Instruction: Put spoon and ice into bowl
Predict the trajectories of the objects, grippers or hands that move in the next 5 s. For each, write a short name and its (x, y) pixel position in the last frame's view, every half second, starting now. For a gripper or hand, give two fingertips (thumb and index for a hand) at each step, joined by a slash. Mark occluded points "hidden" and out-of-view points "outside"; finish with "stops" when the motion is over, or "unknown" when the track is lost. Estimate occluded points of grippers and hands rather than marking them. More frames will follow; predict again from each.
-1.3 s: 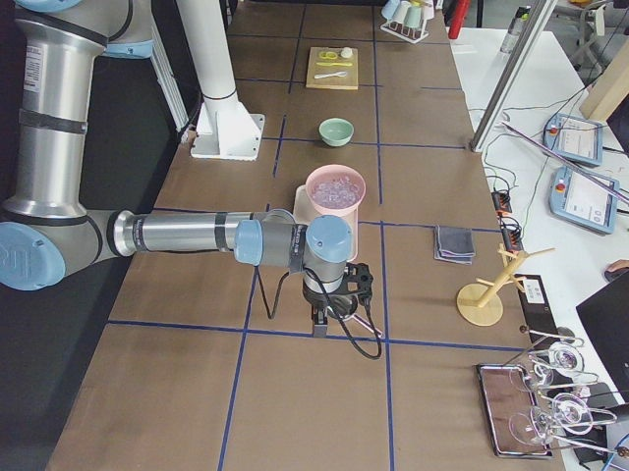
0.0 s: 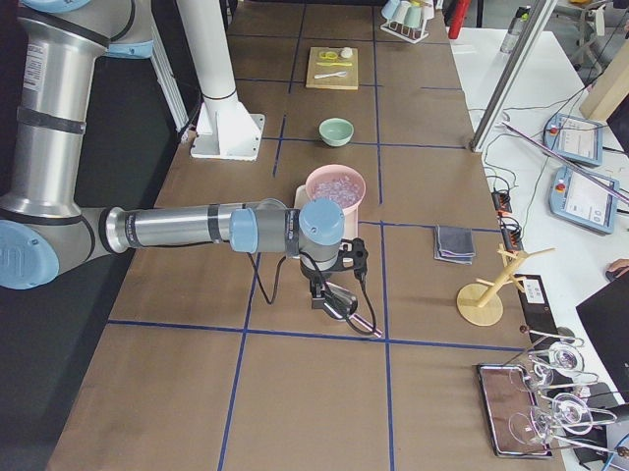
clear ice cube: (331, 197) (331, 197) (331, 197) (331, 197) (331, 197) (331, 197) (333, 191) (336, 184) (334, 159) (334, 138) (335, 128)
human hand: (614, 271)/(606, 269) (614, 271)/(606, 269) (614, 271)/(606, 269) (615, 270)/(606, 268) (616, 268)/(608, 264) (618, 265)/(611, 261) outside outside outside outside (626, 257)/(621, 254)
robot's left gripper: outside outside outside outside outside outside outside outside outside/(339, 4) (341, 18)/(340, 23) (337, 44)/(340, 51)
robot's right gripper: (314, 269)/(316, 302) (329, 209)/(327, 237) (335, 180)/(333, 203) (333, 176)/(332, 196) (332, 184)/(331, 199) (332, 188)/(331, 200) (333, 192)/(333, 196) (337, 179)/(337, 183) (336, 147)/(336, 152) (333, 122)/(331, 127) (336, 119)/(335, 123)

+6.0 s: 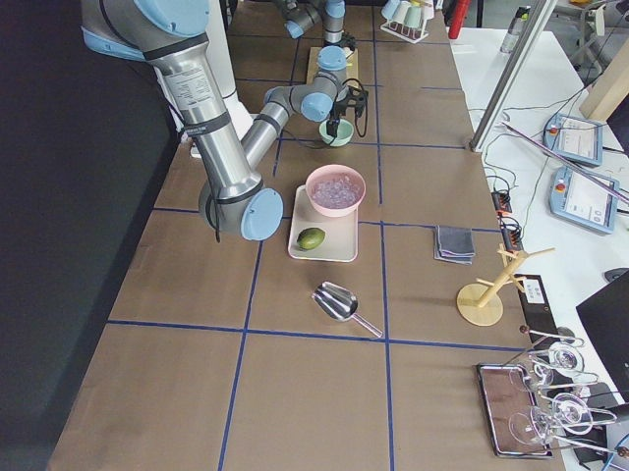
robot's left gripper: (325, 73)/(329, 82) (325, 77)/(326, 82) (325, 79)/(326, 81) (328, 80)/(329, 82) (330, 105)/(330, 106) (328, 123)/(328, 125) (331, 119)/(331, 123) (339, 82)/(340, 87) (342, 49)/(341, 52) (357, 15)/(353, 20) outside/(354, 4)
robot's right gripper: (342, 115)/(334, 135) (343, 122)/(335, 142) (343, 123)/(336, 143) (342, 124)/(334, 145) (336, 141)/(329, 162) (334, 144)/(327, 166) (336, 147)/(329, 169) (337, 176)/(333, 201) (334, 229)/(334, 259) (323, 279)/(326, 312) (308, 291)/(314, 325)

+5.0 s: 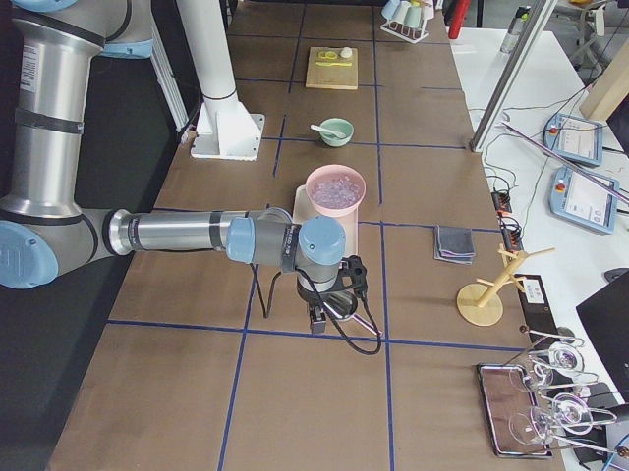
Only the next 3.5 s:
robot's left gripper: outside/(354, 4) outside/(352, 1) outside/(340, 2) stops
robot's right gripper: (308, 291)/(314, 325) (307, 288)/(312, 323) (305, 294)/(310, 328) (304, 301)/(308, 336) (306, 298)/(310, 333) stops

